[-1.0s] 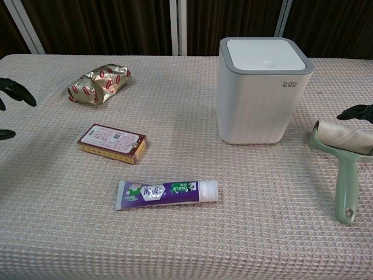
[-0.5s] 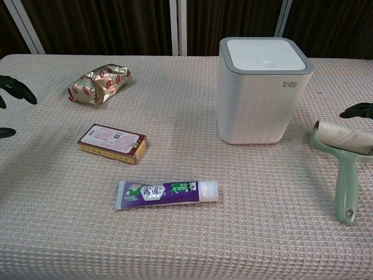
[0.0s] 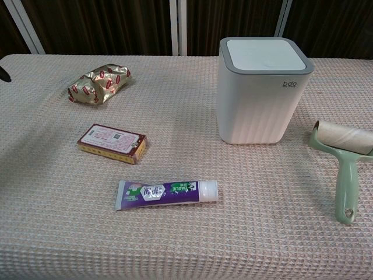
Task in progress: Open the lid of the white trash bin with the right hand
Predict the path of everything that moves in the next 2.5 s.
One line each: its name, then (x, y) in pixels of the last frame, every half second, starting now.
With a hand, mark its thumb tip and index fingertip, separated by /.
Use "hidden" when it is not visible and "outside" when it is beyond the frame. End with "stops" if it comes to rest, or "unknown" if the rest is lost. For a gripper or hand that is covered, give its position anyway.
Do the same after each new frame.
white trash bin lid: (265, 55) (265, 55) (265, 55) (266, 53) (266, 45) (262, 30)
right hand: outside (314, 79)/(279, 20) (283, 92)/(257, 58) (285, 91)/(260, 57) (290, 88)/(265, 52) outside

